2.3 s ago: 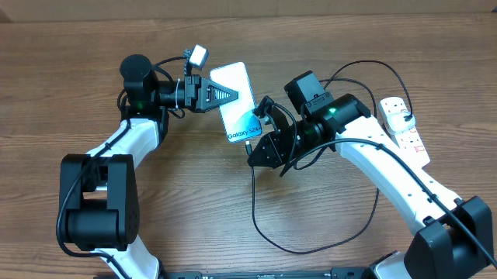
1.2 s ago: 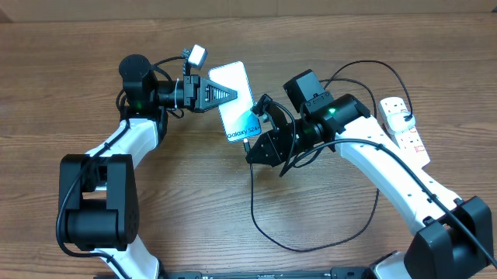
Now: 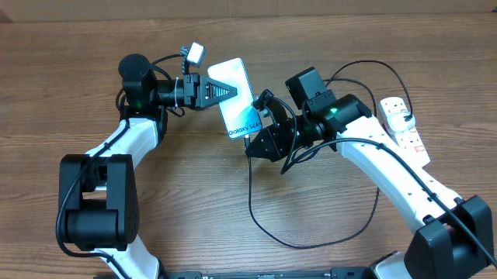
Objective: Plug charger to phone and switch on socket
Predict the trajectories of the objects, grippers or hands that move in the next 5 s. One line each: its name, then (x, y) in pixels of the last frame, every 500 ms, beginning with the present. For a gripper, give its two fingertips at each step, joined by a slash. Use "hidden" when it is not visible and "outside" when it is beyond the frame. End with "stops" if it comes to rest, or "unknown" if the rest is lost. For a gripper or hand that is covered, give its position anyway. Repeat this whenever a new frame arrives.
Galaxy smartphone with blue screen: (235, 98) (236, 94) (236, 94) (237, 100) (237, 98) (237, 98) (234, 93) (237, 90) (250, 111) (253, 129) (230, 134)
robot's left gripper: (236, 91)/(236, 91) (237, 87)/(237, 87) (239, 88)/(239, 88) (239, 92)/(239, 92) (239, 91)/(239, 91) (239, 91)/(239, 91) (236, 87)/(236, 87) (235, 81)/(235, 81) (253, 97)/(253, 97) (247, 132)/(248, 132) (232, 129)/(232, 129)
robot's right gripper: (250, 151)/(250, 151) (254, 143)/(254, 143) (252, 138)/(255, 136) (264, 168)/(279, 162) (247, 155)/(263, 150) (255, 150)/(260, 149) (251, 143)/(251, 143) (251, 136)/(251, 136) (246, 140)/(265, 134) (270, 145)/(293, 140) (270, 144)/(293, 140)

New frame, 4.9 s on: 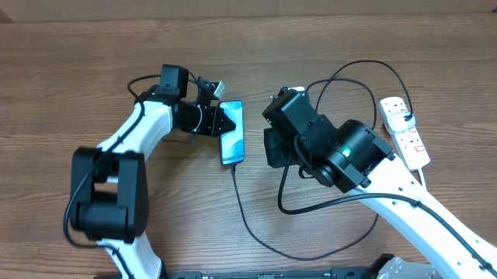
robot's left gripper: (232, 126)/(232, 127) (223, 133)/(225, 132) (220, 135)/(226, 134) (214, 131)/(223, 131) (189, 110)/(216, 107) (153, 67)/(190, 72) (91, 121)/(151, 128) (59, 202)/(115, 182) (61, 208)/(115, 187) stops
robot's right gripper: (270, 143)/(293, 139) (270, 143)/(293, 139) (269, 143)/(294, 139) (267, 143)/(295, 139) (262, 124)/(266, 124) (390, 123)/(390, 123) (416, 131)/(416, 131) (412, 126)/(412, 126) (413, 130)/(413, 130) (411, 132)/(411, 132) (418, 125)/(418, 125)

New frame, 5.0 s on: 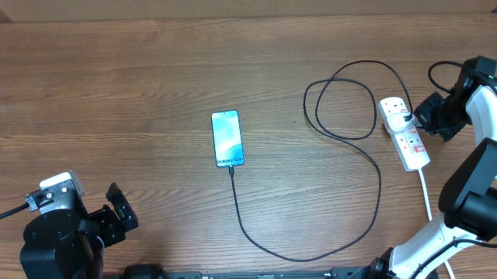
robot's right gripper: (418, 125)/(418, 125) (413, 133)/(413, 133) (410, 133)/(410, 133) (409, 133)/(409, 133) (407, 136)/(407, 136) (409, 145)/(409, 145) (432, 132)/(432, 132) (426, 128)/(426, 128) (416, 128)/(416, 128) (416, 127)/(416, 127) (411, 131)/(411, 131)

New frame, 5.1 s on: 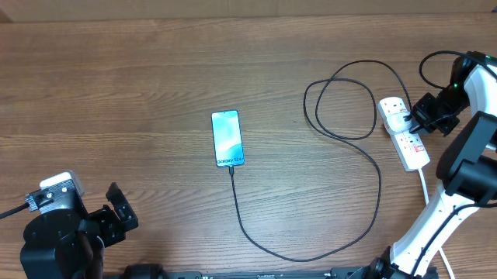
robot's left gripper: (61, 209)/(115, 187) (60, 210)/(115, 188) (45, 256)/(102, 231) outside/(99, 263) outside/(102, 265) outside/(102, 265) outside/(109, 271) stops
robot's right gripper: (411, 131)/(411, 131) (465, 80)/(465, 80) outside outside (485, 236)/(489, 235) outside outside outside (371, 159)/(418, 146) (351, 157)/(390, 155) (353, 156)/(392, 155)

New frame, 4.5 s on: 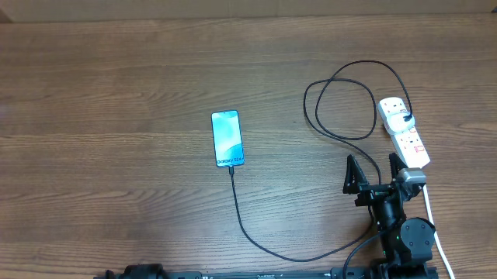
robot's left gripper: outside/(109, 271) outside/(109, 271) outside/(109, 271) outside/(109, 271) outside/(109, 271) outside/(109, 271) outside/(109, 271) outside/(109, 271) (57, 277)/(112, 256) (106, 192)/(150, 180) (122, 168)/(164, 164)
robot's right gripper: (352, 157)/(390, 155) (353, 156)/(392, 155) (354, 156)/(392, 155) (366, 154)/(405, 156) stops

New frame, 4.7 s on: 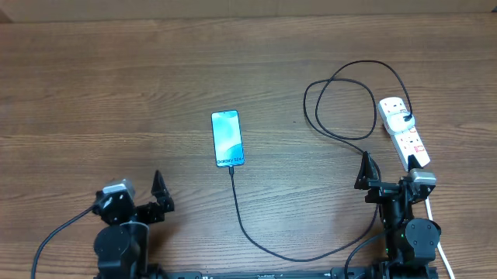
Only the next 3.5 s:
robot's left gripper: (116, 181)/(157, 172) (121, 165)/(165, 163) stops

